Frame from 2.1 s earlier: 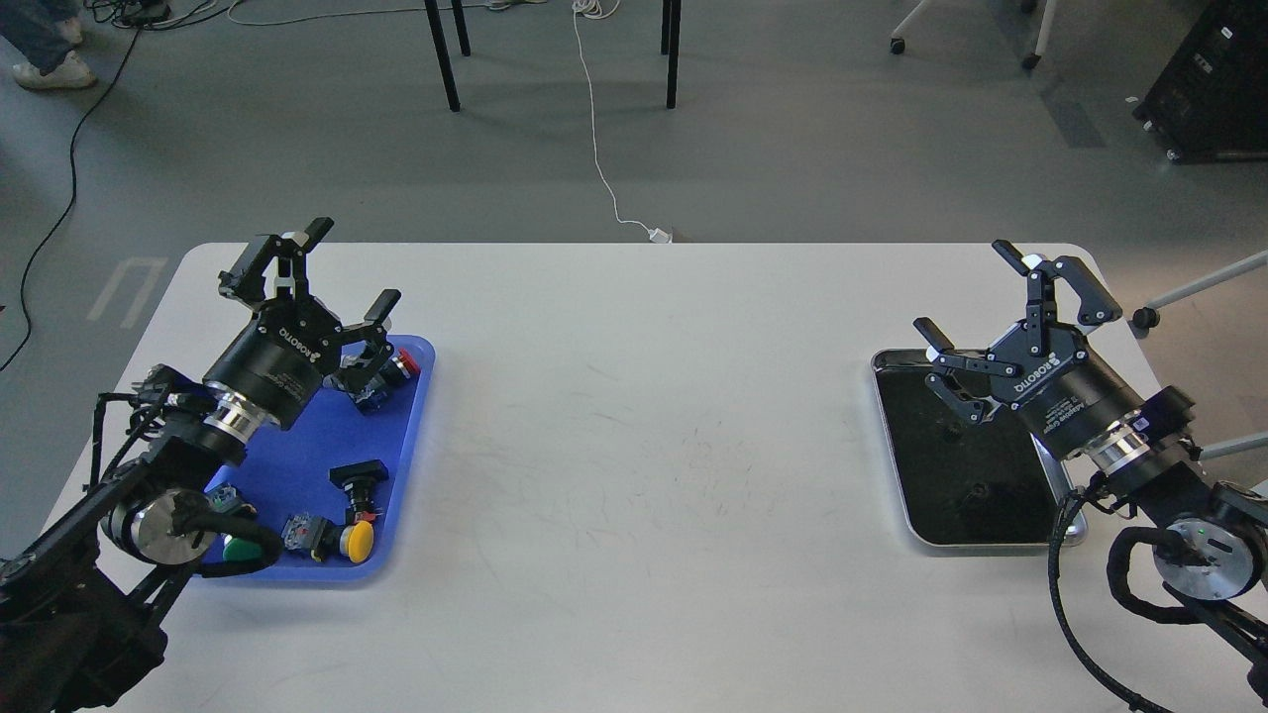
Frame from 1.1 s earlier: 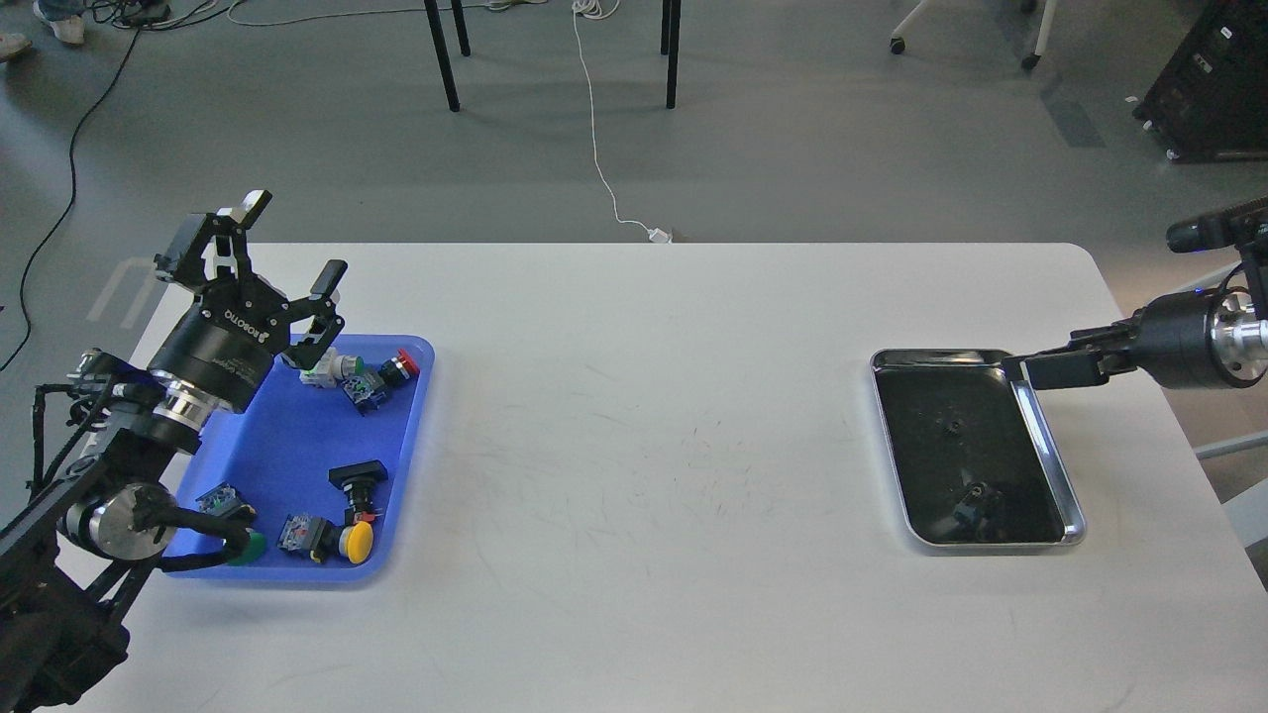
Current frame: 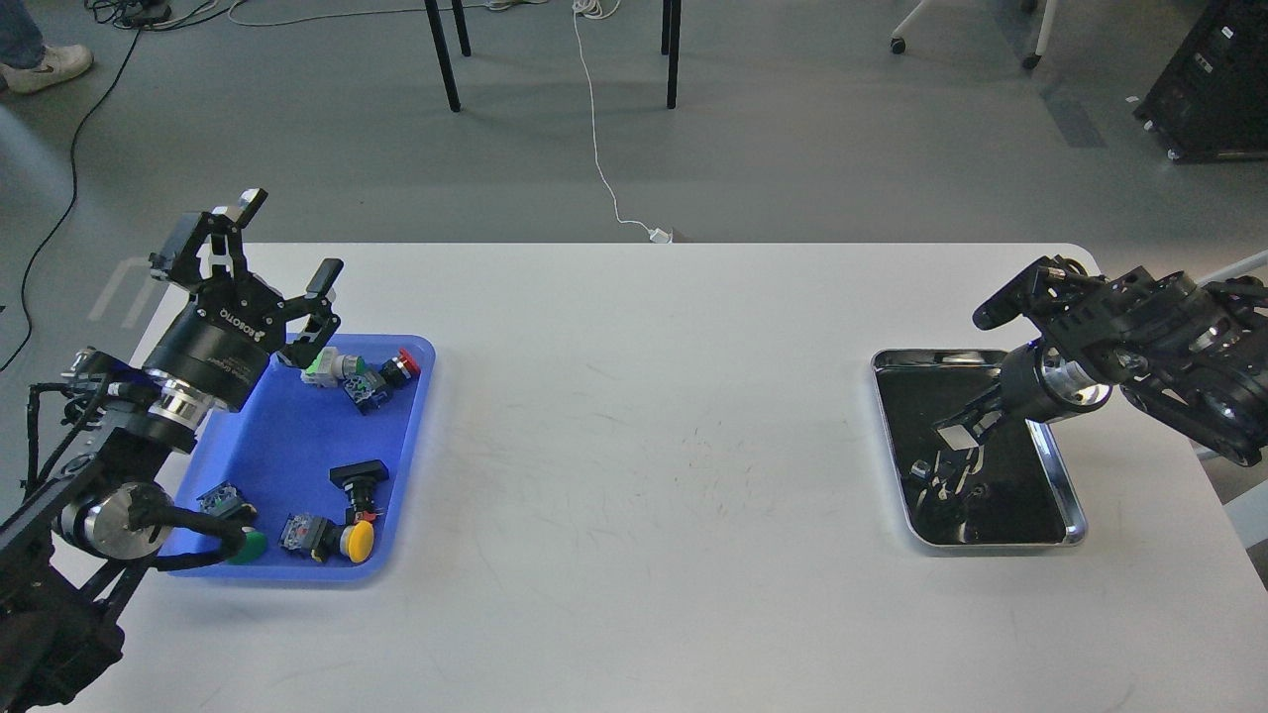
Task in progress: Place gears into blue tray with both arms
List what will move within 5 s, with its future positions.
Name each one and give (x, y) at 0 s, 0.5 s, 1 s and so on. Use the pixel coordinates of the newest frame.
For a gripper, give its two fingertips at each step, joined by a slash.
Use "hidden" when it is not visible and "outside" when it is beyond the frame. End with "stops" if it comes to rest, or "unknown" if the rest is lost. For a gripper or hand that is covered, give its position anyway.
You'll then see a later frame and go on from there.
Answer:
small black gear: (953, 426) (952, 428) (948, 430) (900, 432) (762, 446) (647, 462) (632, 485) stops
robot's left gripper: (258, 197)/(332, 260) (256, 196)/(330, 259) (256, 194)/(330, 258) (250, 191)/(325, 255) (248, 189)/(323, 253) (218, 179)/(297, 243) (224, 182)/(303, 246) (224, 182)/(303, 246) (224, 179)/(303, 243) (279, 167)/(334, 236) (540, 308)/(504, 311)
robot's right gripper: (943, 433)/(979, 402) (945, 445)/(972, 421) (947, 440)/(961, 429) (941, 402)/(953, 391) (759, 387)/(770, 374) (642, 481)/(651, 465) (629, 497)/(639, 483) (626, 502)/(638, 486) (614, 510)/(646, 466) (620, 341)/(669, 351) (850, 184)/(807, 256)

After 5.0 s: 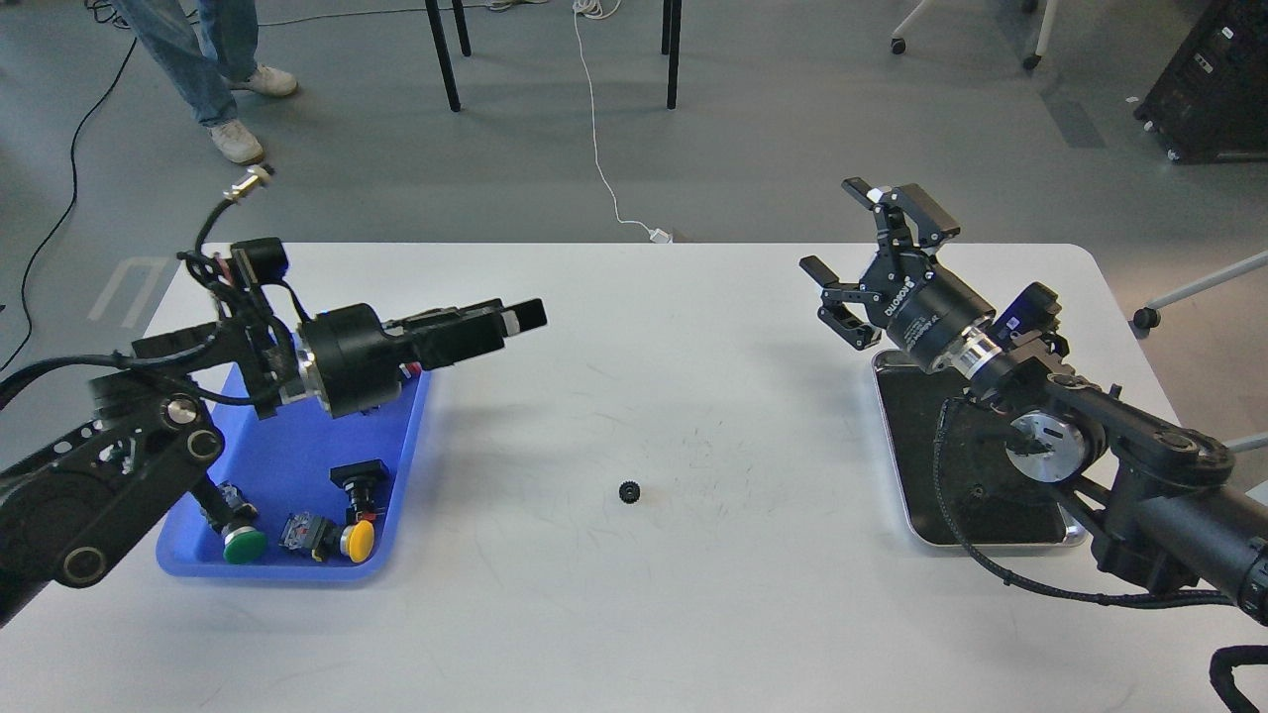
small black gear: (628, 491) (628, 491) (628, 491) (628, 491) (610, 480) (463, 393) (331, 416) (326, 436) (348, 452) (357, 455) (359, 456)
robot's left gripper: (544, 314)/(508, 315) (671, 529)/(641, 459) (670, 521)/(642, 462) (636, 511)/(627, 492) (631, 501)/(627, 492) (448, 395)/(442, 385) (330, 419)/(318, 406) (328, 445)/(286, 401) (434, 248)/(394, 256) (416, 144)/(428, 208) (430, 153)/(445, 219)
robot's right gripper: (853, 184)/(810, 256) (918, 225)/(866, 293) (935, 223)/(882, 291) (935, 225)/(882, 294) (934, 227)/(882, 295) (918, 232)/(867, 300) (911, 235)/(861, 303) (914, 236)/(863, 304) (852, 284)/(851, 343) (906, 416)/(959, 393) (1012, 480)/(1060, 434)

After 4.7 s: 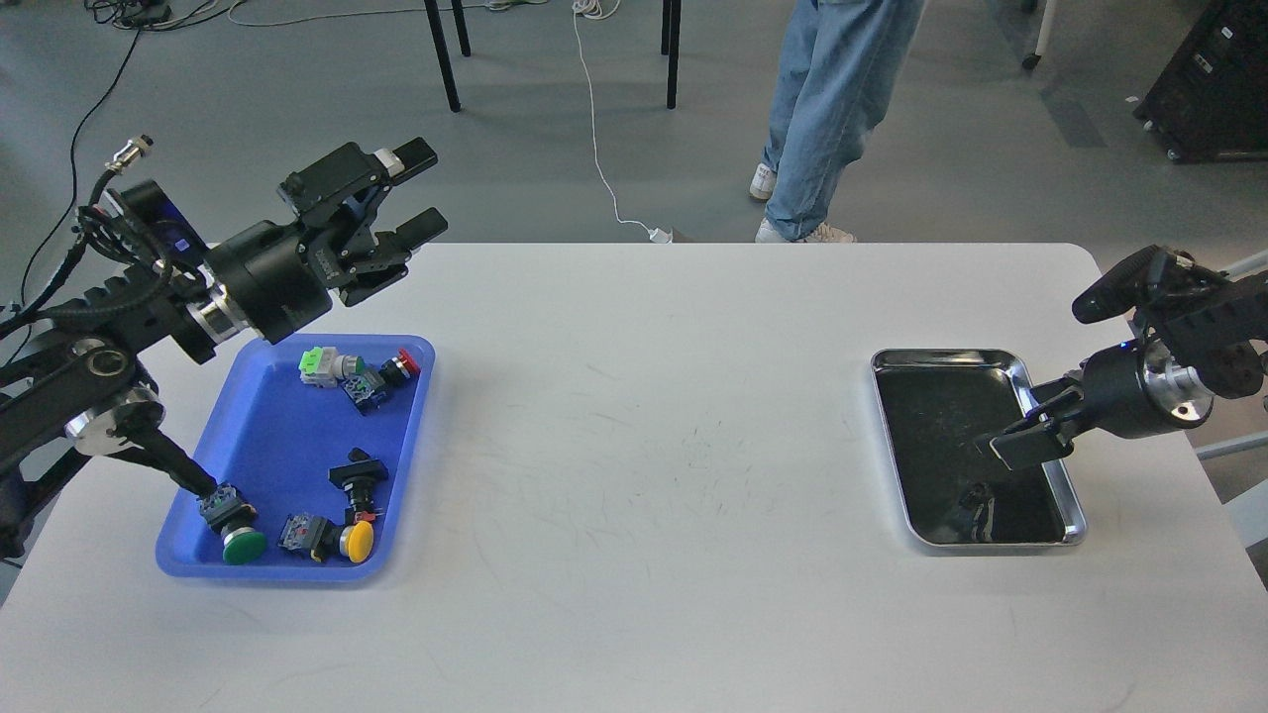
small black gear: (977, 491) (977, 491) (977, 491) (969, 497) (904, 439) (766, 431) (667, 464) (646, 479) stops
robot's left gripper: (424, 150)/(439, 216) (429, 152)/(444, 219) (421, 146)/(438, 213) (421, 147)/(438, 214) (417, 145)/(434, 212) (417, 146)/(433, 213) (410, 156)/(427, 222) (401, 156)/(418, 223) (531, 303)/(503, 319) (631, 499)/(597, 436) (668, 492)/(642, 440)
robot's right gripper: (985, 449)/(1037, 403) (984, 496)/(1022, 455) (960, 514)/(988, 482) (967, 509)/(979, 495) (929, 436)/(941, 422) (746, 432)/(756, 416) (653, 479)/(662, 461) (642, 490)/(676, 436) (736, 297)/(765, 335) (918, 259)/(876, 326) (954, 255)/(906, 322)

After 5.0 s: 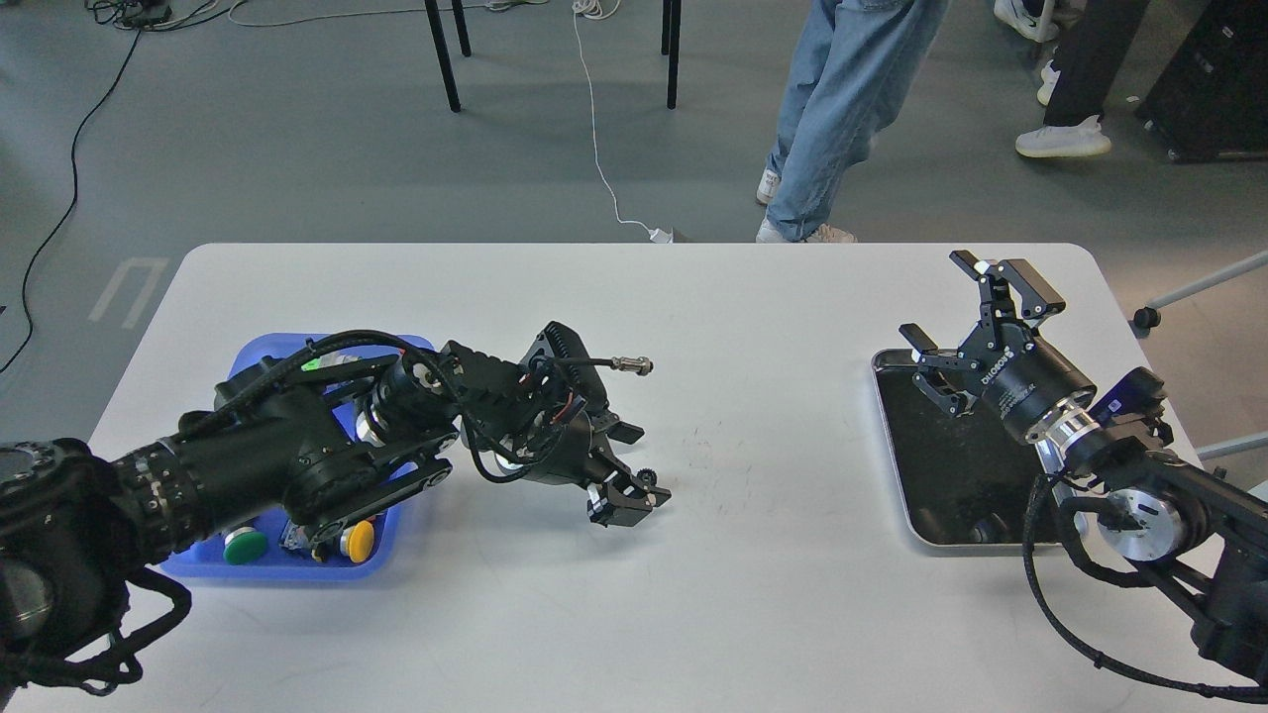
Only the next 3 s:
small black gear: (646, 479) (644, 474) (613, 399) (383, 409) (313, 440) stops
robot's left gripper: (666, 496)/(641, 445) (656, 486)/(650, 474) (649, 423)/(644, 411) (336, 380)/(325, 369) (329, 444)/(278, 405) (394, 234)/(352, 251) (342, 181)/(396, 244)
robot's right gripper: (956, 255)/(908, 322) (959, 255)/(911, 322) (954, 255)/(906, 322) (928, 262)/(881, 329) (927, 262)/(880, 329) (935, 242)/(885, 310) (947, 227)/(890, 294)

